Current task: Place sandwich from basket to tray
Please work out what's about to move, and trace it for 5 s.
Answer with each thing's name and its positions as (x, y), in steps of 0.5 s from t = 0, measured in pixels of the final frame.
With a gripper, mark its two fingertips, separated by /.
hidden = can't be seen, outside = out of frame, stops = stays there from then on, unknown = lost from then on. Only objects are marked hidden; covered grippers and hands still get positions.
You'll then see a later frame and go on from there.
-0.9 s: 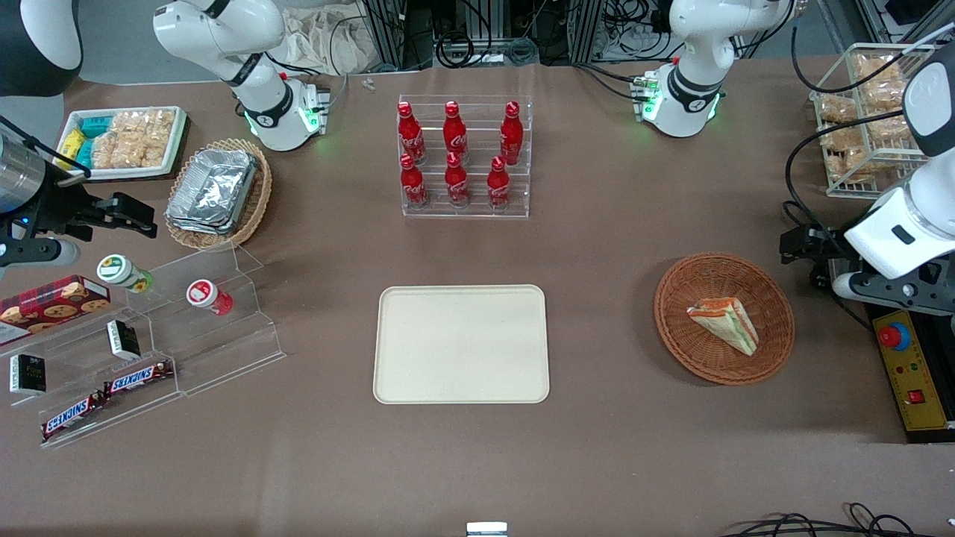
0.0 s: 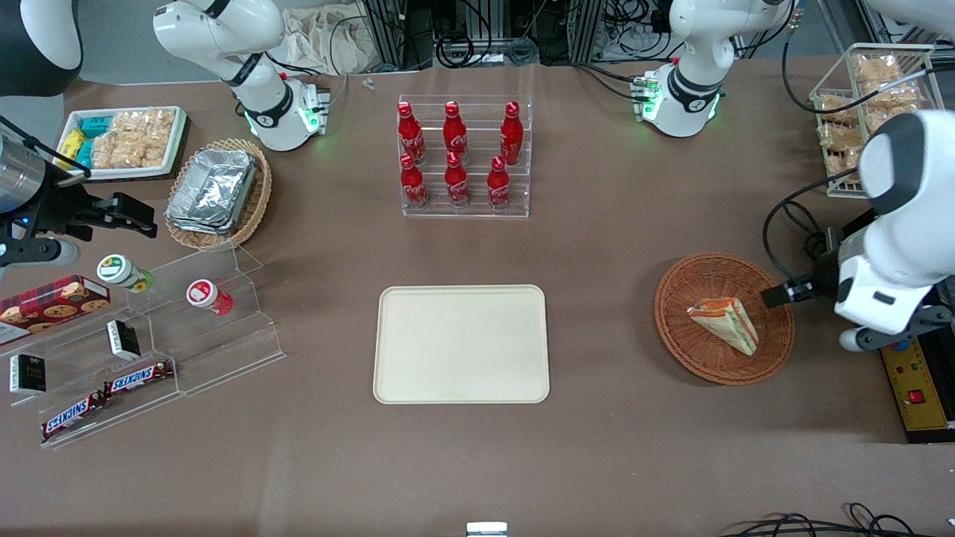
wrapped triangular sandwich: (725, 322) (725, 322) (725, 322) (725, 322) (730, 325) (729, 325) (724, 324) hidden hidden hidden (518, 349)
gripper: (770, 310)/(820, 293) (739, 332)/(770, 304) (729, 337)/(753, 303) (727, 336)/(746, 303) (728, 332)/(737, 317) (740, 335)/(746, 328) (677, 324)/(686, 320) (542, 318)/(551, 318) (514, 336)/(521, 336) (505, 354)/(534, 353) (568, 344)/(616, 333)

